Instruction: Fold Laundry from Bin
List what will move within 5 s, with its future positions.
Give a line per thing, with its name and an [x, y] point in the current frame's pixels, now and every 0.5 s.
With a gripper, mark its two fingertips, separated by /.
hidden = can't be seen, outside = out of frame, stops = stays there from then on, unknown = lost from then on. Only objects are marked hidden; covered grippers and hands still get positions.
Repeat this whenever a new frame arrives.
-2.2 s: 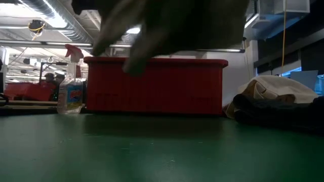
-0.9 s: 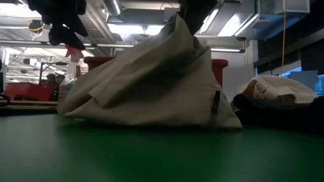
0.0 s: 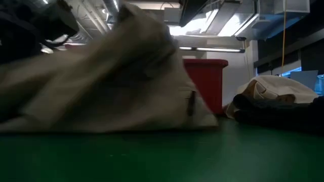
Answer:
khaki shorts: [104, 87] [94, 82] [90, 82] [89, 82] [95, 79] [108, 70] [103, 70] [99, 71] [98, 71] [97, 71] [106, 69]
left gripper: [35, 81]/[30, 83] [43, 68]/[38, 71] [37, 76]/[32, 79] [46, 68]/[40, 71] outside outside outside outside outside outside outside
right gripper: [180, 25]/[183, 26] [182, 33]/[185, 34] [186, 52]/[192, 53] [190, 62]/[196, 64] [201, 20]/[206, 22] outside [206, 54]/[209, 58] [201, 72]/[206, 77] [196, 91]/[202, 96] [193, 107]/[197, 111] [198, 93]/[202, 97]

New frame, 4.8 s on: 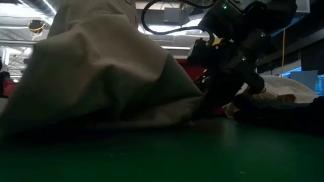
khaki shorts: [96, 71] [124, 60] [154, 40] [155, 61] [147, 100] [134, 101] [134, 104] [134, 104] [134, 104] [138, 102] [138, 102]
left gripper: outside outside outside outside [52, 75]/[47, 76] [28, 91]/[20, 94] [3, 73]/[0, 76] outside [0, 99]/[0, 101] [35, 91]/[30, 94] [40, 88]/[35, 90]
right gripper: [190, 116]/[194, 120] [202, 82]/[207, 86] outside outside [239, 54]/[245, 60] [232, 48]/[240, 56] [204, 53]/[214, 64] [197, 88]/[209, 94] [195, 99]/[205, 102] [195, 100]/[202, 102] [199, 93]/[205, 95]

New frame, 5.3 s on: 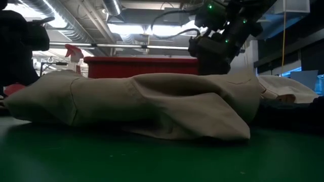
khaki shorts: [138, 102] [137, 103] [137, 101] [148, 68] [142, 51] [119, 58] [137, 78] [142, 78] [142, 82] [143, 86] [145, 95]
left gripper: [43, 86]/[38, 88] [38, 88]/[33, 91] [40, 73]/[35, 76] [75, 5]/[72, 8] outside outside [95, 8]/[93, 12] [111, 10]/[109, 14] [128, 13]/[125, 17] [139, 21]/[136, 25] [141, 46]/[138, 50]
right gripper: [201, 88]/[207, 91] [195, 100]/[200, 102] [198, 85]/[204, 87] [207, 14]/[210, 18] outside [196, 13]/[199, 16] [184, 14]/[187, 17] [168, 0]/[170, 3] [155, 4]/[157, 7] [144, 17]/[146, 21] [139, 50]/[142, 54]

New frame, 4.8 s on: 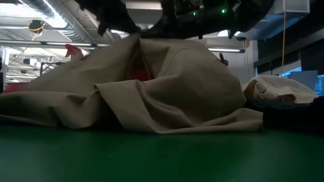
khaki shorts: [144, 91] [147, 101] [147, 101] [147, 100] [147, 100] [147, 100] [147, 100] [147, 95] [144, 81] [123, 69] [95, 62]
left gripper: [141, 31]/[138, 34] [141, 70]/[137, 74] [140, 72]/[133, 75] [139, 69]/[127, 74] [142, 69]/[128, 73] [145, 69]/[133, 73] [145, 70]/[138, 74] [144, 51]/[140, 55] [144, 22]/[140, 26] outside outside
right gripper: [140, 33]/[142, 37] [138, 76]/[141, 79] [137, 76]/[140, 80] [134, 77]/[137, 80] [136, 75]/[139, 79] [136, 74]/[139, 78] [137, 76]/[141, 79] [145, 53]/[148, 57] [154, 19]/[156, 24] outside outside

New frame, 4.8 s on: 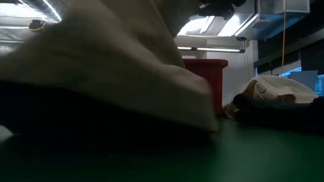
khaki shorts: [99, 66] [95, 59] [110, 60] [122, 55] [157, 49] [154, 31] [146, 10] [155, 12] [151, 17] [148, 22] [119, 35]

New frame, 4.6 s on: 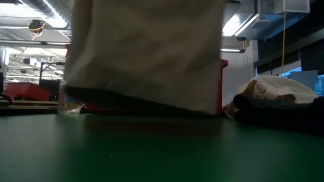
khaki shorts: [147, 23] [113, 38] [78, 53] [78, 53] [78, 53] [80, 53] [82, 55] [83, 57] [109, 56] [129, 51] [128, 61]
right gripper: outside outside outside [216, 38]/[219, 41] [191, 8]/[196, 9] [181, 0]/[185, 4] outside outside outside outside outside

